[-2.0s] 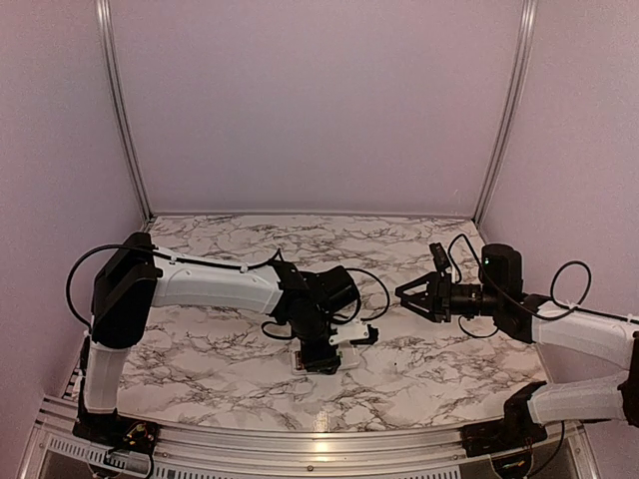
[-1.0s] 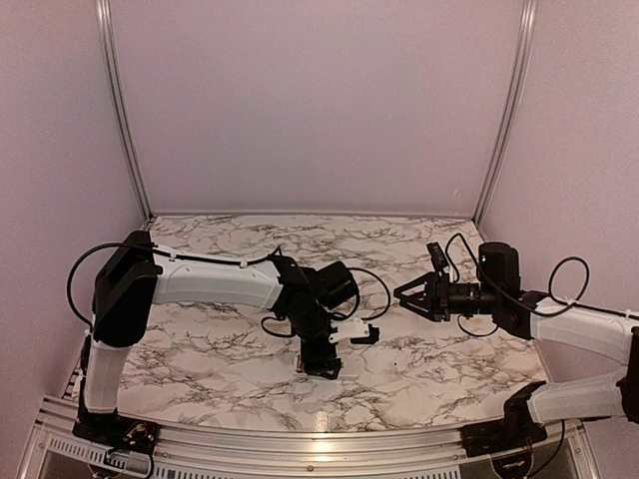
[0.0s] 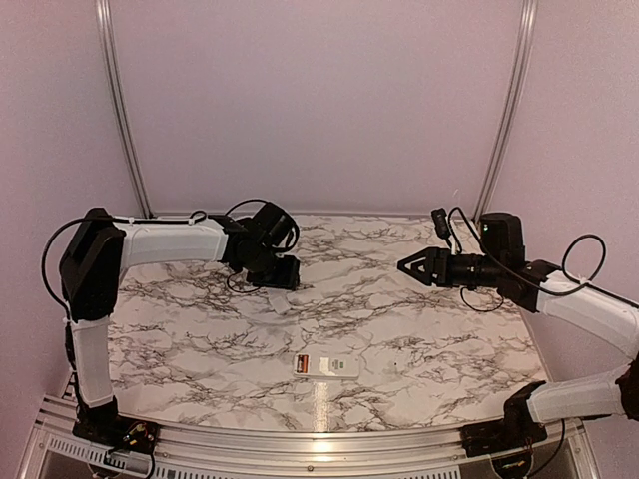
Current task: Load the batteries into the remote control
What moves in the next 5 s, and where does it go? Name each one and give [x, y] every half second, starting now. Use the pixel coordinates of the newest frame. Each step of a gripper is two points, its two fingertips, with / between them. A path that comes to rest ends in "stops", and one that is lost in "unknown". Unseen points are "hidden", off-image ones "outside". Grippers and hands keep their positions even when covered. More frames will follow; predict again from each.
white battery cover: [280, 302] [280, 302] [280, 302] [282, 303] [290, 297] [323, 264] [312, 265] [311, 272] [314, 277] [316, 284] [317, 287]
robot's left gripper: [276, 282]/[297, 284] [277, 288]/[294, 288] [280, 298]/[295, 299] [282, 300]/[290, 301] [291, 288]/[292, 289] [329, 264]/[329, 264] [307, 267]/[306, 267] [302, 276]/[301, 276] [305, 279]/[305, 280] [307, 283]/[306, 283] [329, 244]/[279, 267]
robot's right gripper: [399, 265]/[412, 267] [401, 263]/[414, 265] [403, 267]/[416, 269] [410, 260]/[427, 259] [414, 246]/[435, 240] [408, 252]/[413, 231] [383, 259]/[370, 225] [349, 276]/[330, 248] [336, 289]/[317, 265] [325, 288]/[319, 281] [324, 288]/[323, 288]

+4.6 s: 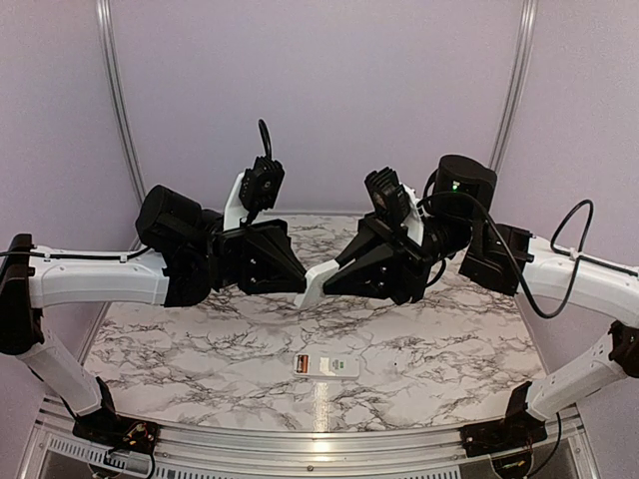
white battery cover: [316, 284] [318, 287] [319, 290] [312, 304] [301, 325] [297, 332] [296, 336] [297, 345] [295, 359] [296, 364] [297, 364]
robot's left gripper: [307, 284]/[306, 284] [327, 235]/[284, 256] [273, 212]/[290, 240] [253, 250]/[271, 296] [284, 301]/[286, 350] [296, 316]/[295, 354] [297, 321]/[295, 350] [297, 335]/[294, 363] [298, 351]/[294, 377] stops
robot's right gripper: [324, 289]/[320, 284] [323, 287]/[323, 287] [332, 279]/[331, 279] [316, 304]/[316, 304] [304, 322]/[304, 322] [301, 328]/[301, 328] [299, 330]/[299, 330] [305, 328]/[307, 334] [319, 342]/[322, 345] [330, 340]/[331, 341] [331, 339]/[332, 340]

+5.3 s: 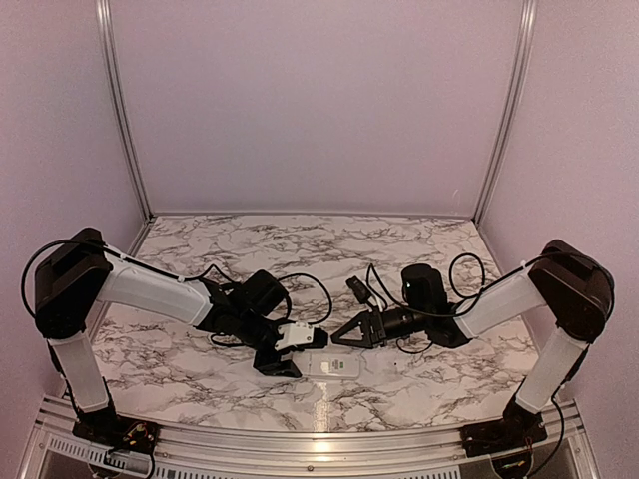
robot's left gripper: [301, 352]/[299, 375] [301, 353]/[298, 380] [302, 341]/[299, 379] [299, 335]/[299, 365] [303, 337]/[304, 362] [306, 340]/[307, 360] [307, 345]/[307, 359] [305, 338]/[305, 355] [302, 331]/[303, 352] stops
robot's right gripper: [333, 338]/[334, 339] [335, 338]/[335, 339] [335, 337]/[336, 338] [335, 335]/[336, 336] [336, 335]/[336, 336] [336, 337]/[337, 338] [337, 339]/[337, 340] [342, 339]/[349, 334] [331, 363]/[341, 343] [332, 377]/[341, 352] [334, 382]/[342, 357]

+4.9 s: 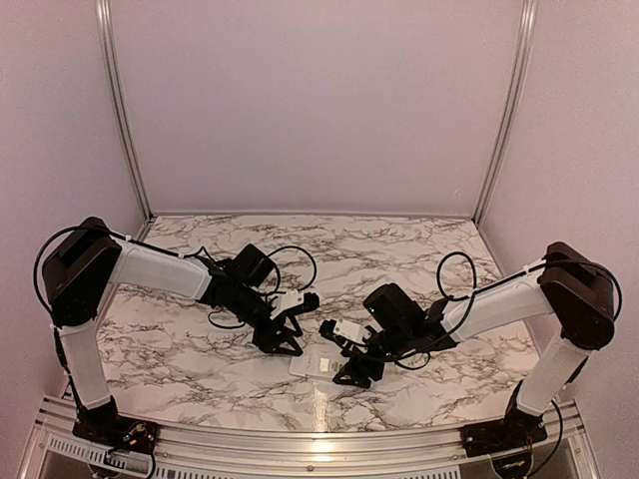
white battery cover: [300, 364] [299, 363] [298, 364] [298, 364] [298, 364] [297, 364] [296, 366] [294, 370] [291, 375] stops
white remote control: [326, 367] [324, 366] [323, 366] [323, 366] [323, 366] [322, 367] [321, 368] [319, 371] [317, 375] stops
robot's left gripper: [300, 334]/[300, 353] [298, 338]/[298, 356] [298, 342]/[297, 359] [297, 342]/[296, 361] [305, 339]/[305, 351] [306, 335]/[305, 351] [286, 305]/[288, 340] [288, 333]/[287, 372] [294, 345]/[290, 383] [297, 356]/[291, 393] [296, 364]/[292, 396]
robot's right gripper: [335, 382]/[343, 356] [330, 379]/[336, 359] [329, 379]/[333, 359] [329, 379]/[333, 360] [329, 379]/[333, 360] [329, 380]/[333, 360] [328, 381]/[331, 361] [327, 384]/[329, 364] [326, 389]/[327, 369] stops

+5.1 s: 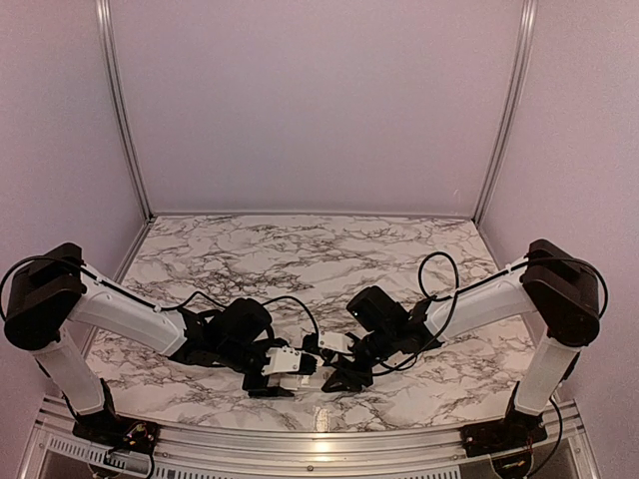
white battery cover: [289, 377] [289, 378] [289, 378] [289, 378] [288, 378] [288, 378] [282, 381] [277, 384] [277, 384] [277, 384] hidden
robot's left gripper: [296, 364]/[292, 395] [297, 365]/[292, 393] [296, 365]/[291, 390] [297, 364]/[291, 394] [295, 349]/[291, 386] [291, 341]/[293, 370] [295, 337]/[298, 362] [292, 316]/[302, 345] [252, 277]/[278, 296] [208, 254]/[238, 251] [196, 252]/[225, 245]
robot's right gripper: [324, 391]/[325, 370] [323, 391]/[324, 371] [323, 391]/[324, 371] [323, 391]/[324, 371] [322, 390]/[324, 370] [322, 390]/[323, 370] [322, 390]/[323, 370] [322, 390]/[323, 369] [325, 393]/[328, 354] [284, 341]/[287, 297] [276, 396]/[266, 360]

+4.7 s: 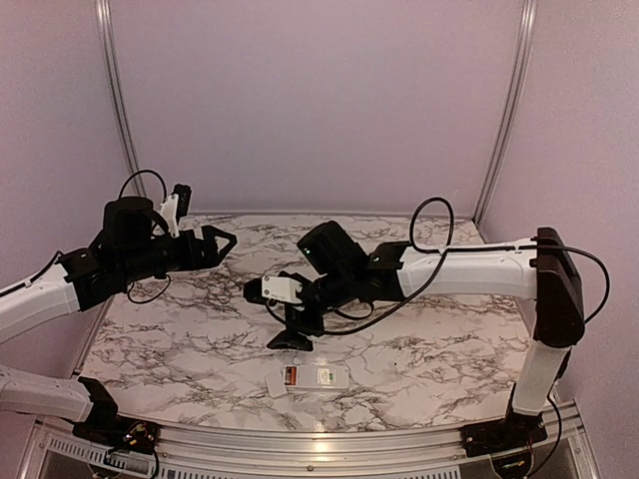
robot's left gripper: [205, 244]/[235, 240] [193, 252]/[222, 245] [195, 251]/[222, 244] [194, 251]/[222, 244] [195, 251]/[222, 244] [195, 251]/[222, 244] [193, 250]/[221, 243] stops
robot's right gripper: [270, 349]/[269, 305] [270, 394]/[259, 358] [275, 407]/[265, 375] [274, 400]/[266, 376] [270, 384]/[266, 359] [271, 384]/[269, 355] [268, 385]/[273, 348] [268, 386]/[278, 354] [264, 384]/[273, 356] stops

